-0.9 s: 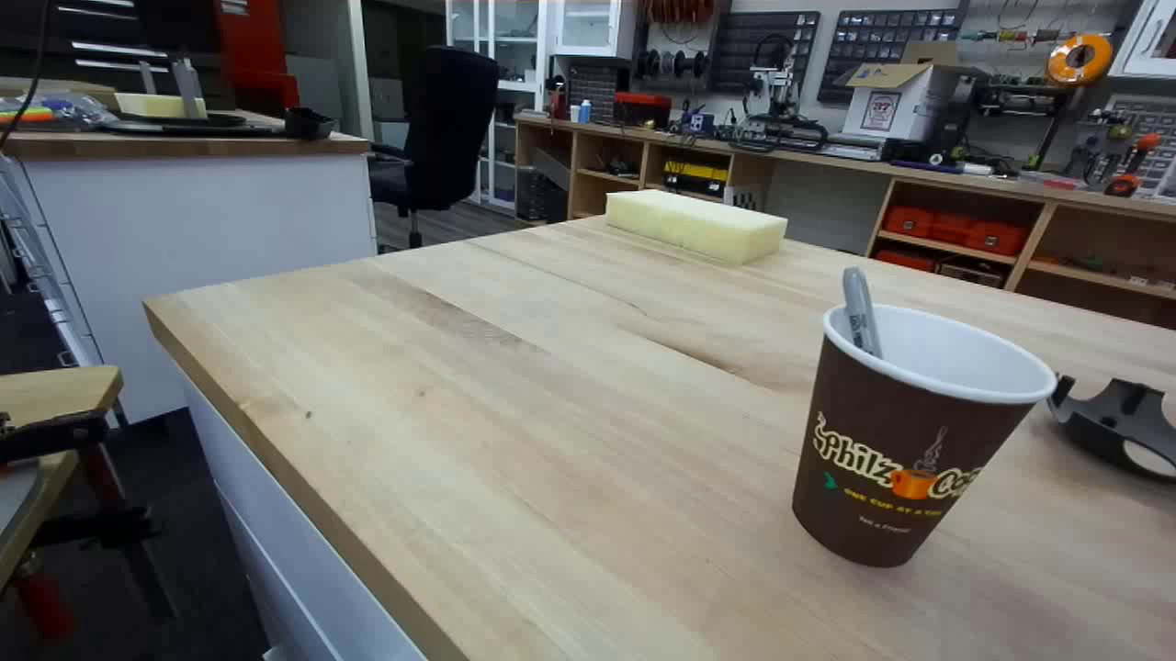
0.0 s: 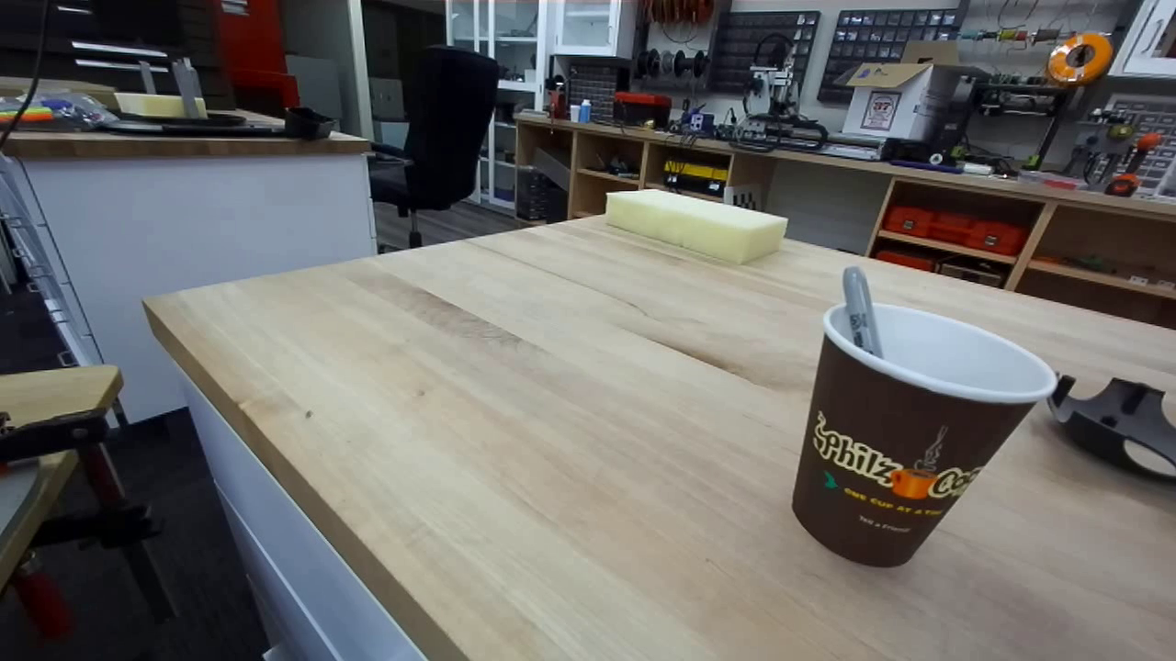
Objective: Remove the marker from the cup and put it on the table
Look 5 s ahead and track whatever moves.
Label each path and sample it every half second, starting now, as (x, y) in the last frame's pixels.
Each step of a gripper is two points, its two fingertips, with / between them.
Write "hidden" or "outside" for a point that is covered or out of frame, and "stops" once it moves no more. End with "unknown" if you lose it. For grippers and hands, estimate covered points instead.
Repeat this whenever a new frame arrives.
black Robotiq gripper: outside outside outside outside outside (526, 70)/(739, 99) (596, 118)/(826, 132) (677, 168)/(904, 171) (769, 215)/(948, 215) (812, 242)/(980, 241) (801, 245)/(997, 245)

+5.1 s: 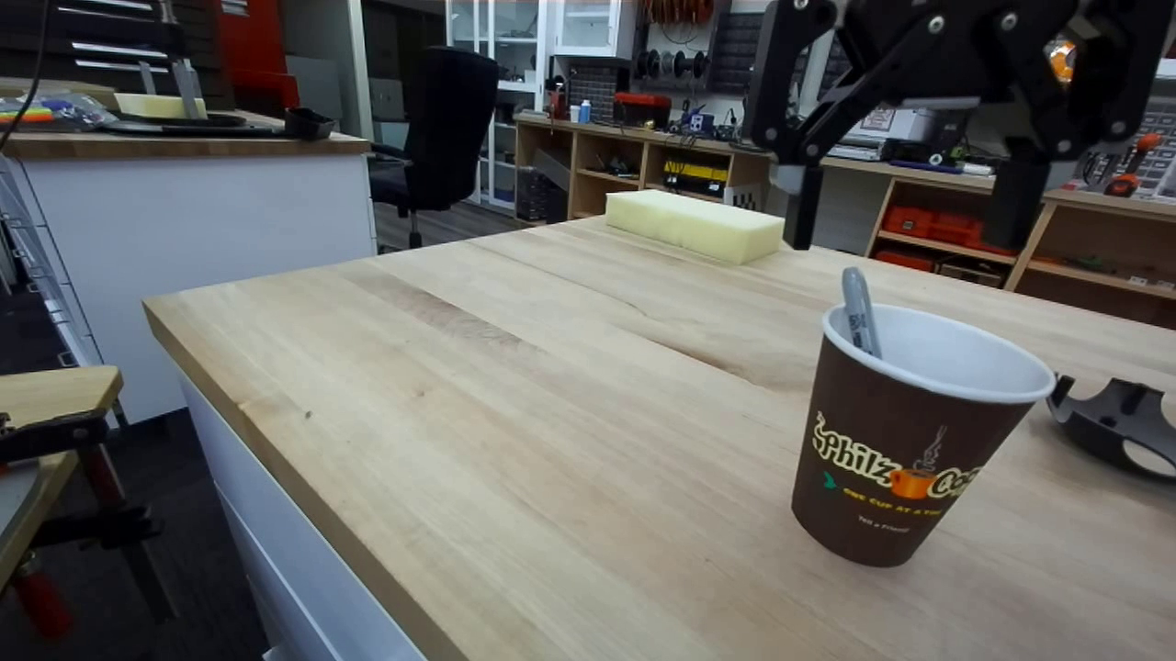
gray Sharpie marker with black cap: (876, 400) (877, 401) (886, 404) (890, 402) (891, 395) (893, 384) (901, 346) (929, 232) (886, 96) (759, 102) (645, 189)
brown Philz Coffee paper cup: (910, 432) (911, 432) (928, 435) (954, 450) stops
black Robotiq gripper: (797, 246)/(1001, 246) (785, 278)/(975, 285) (823, 314)/(917, 321) (860, 308)/(908, 312) (867, 299)/(907, 303) (867, 289)/(909, 292) (872, 250)/(916, 254) (882, 131)/(929, 133) (835, 35)/(878, 35) (721, 40)/(750, 40) (621, 140)/(639, 141)

